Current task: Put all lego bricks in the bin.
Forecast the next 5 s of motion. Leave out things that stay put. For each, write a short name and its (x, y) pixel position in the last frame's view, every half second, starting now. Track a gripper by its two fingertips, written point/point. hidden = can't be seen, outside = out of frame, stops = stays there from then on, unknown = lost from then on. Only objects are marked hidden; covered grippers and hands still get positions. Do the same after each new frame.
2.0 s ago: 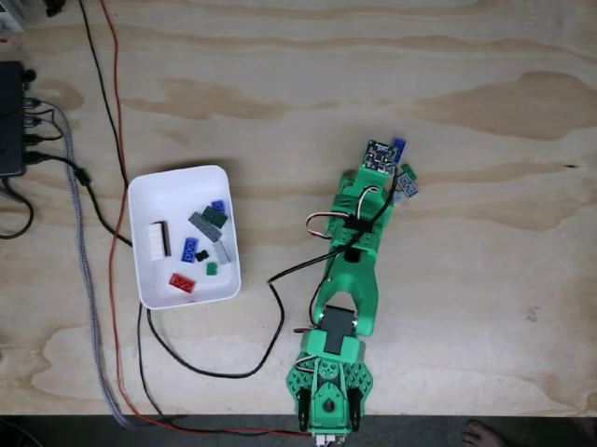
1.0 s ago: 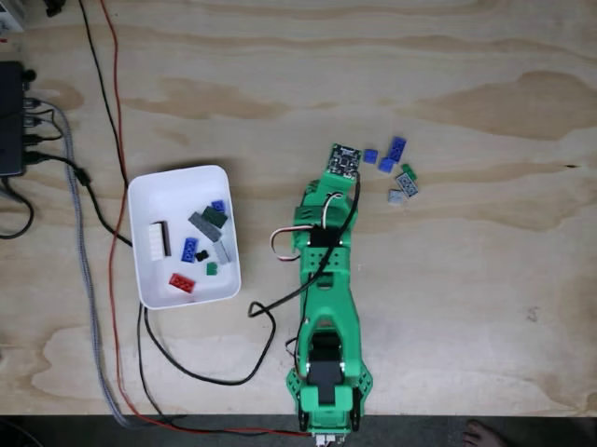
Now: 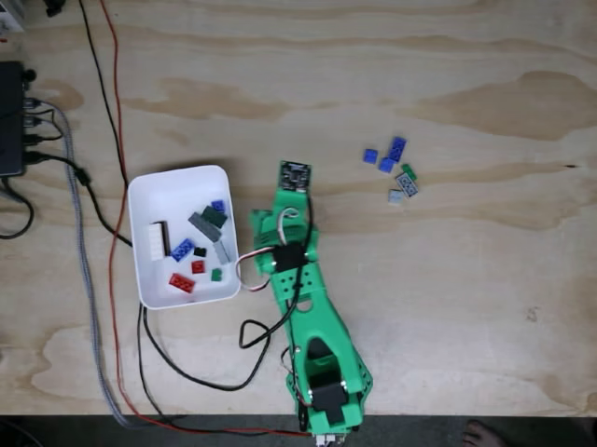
small gray brick: (396, 197) hidden hidden hidden hidden hidden hidden hidden hidden (162, 265) (162, 265)
gripper: (289, 210)/(269, 205) (396, 204)/(380, 197) (419, 203)/(406, 197) (405, 192)/(390, 186) (409, 189)/(404, 186) (267, 189)/(261, 187) (194, 251)/(175, 247) (359, 213)/(340, 205) (429, 213)/(410, 201) (428, 189)/(408, 177) (424, 183)/(411, 176)

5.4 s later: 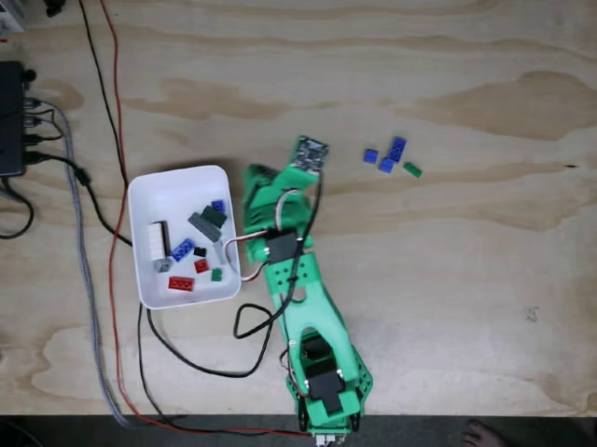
small blue brick: (370, 156) (370, 156) (370, 156) (370, 156) hidden hidden hidden hidden hidden (224, 233) (224, 233)
small blue brick: (386, 165) (386, 165) hidden hidden hidden hidden hidden (393, 154) (393, 154) (393, 154) hidden
blue 2x4 brick: (396, 149) (396, 149) (397, 148) (398, 145) (399, 141) stops
gripper: (277, 172)/(263, 165) (220, 234)/(195, 225) (365, 210)/(343, 200) (387, 164)/(369, 155) (377, 163)/(372, 160) (375, 163)/(370, 161) (380, 160)/(367, 155) (317, 149)/(311, 147) (208, 230)/(199, 226) (328, 207)/(312, 197) (402, 161)/(388, 153)

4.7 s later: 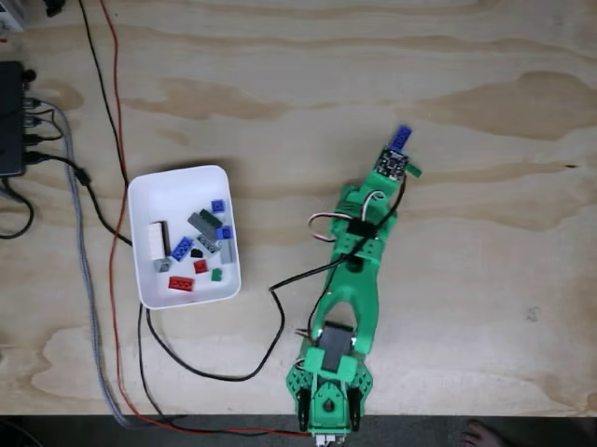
small blue brick: (393, 154) hidden hidden hidden (163, 278) (165, 278) (165, 278) (165, 278) (165, 278) hidden hidden
gripper: (382, 188)/(367, 180) (404, 157)/(395, 152) (285, 156)/(280, 153) (196, 258)/(172, 249) (377, 190)/(363, 176) (421, 170)/(407, 160) (428, 165)/(414, 158) (422, 169)/(421, 168) (223, 197)/(221, 197) (227, 210)/(209, 201) (384, 159)/(367, 152)

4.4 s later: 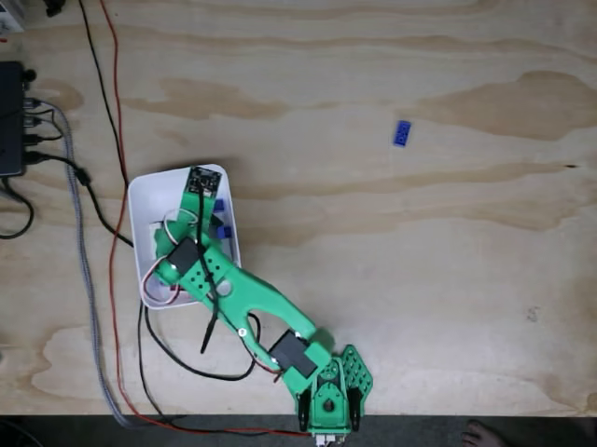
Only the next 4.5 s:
blue 2x4 brick: (402, 133) (403, 129) (404, 125) (405, 121) hidden (258, 205) (185, 277) stops
gripper: (198, 235)/(176, 227) (372, 175)/(356, 169) (406, 137)/(389, 129) (419, 128)/(406, 120) (373, 140)/(369, 136) (189, 247)/(183, 245) (245, 222)/(223, 210) (342, 221)/(341, 221) (326, 274)/(326, 274) (328, 274)/(322, 274)

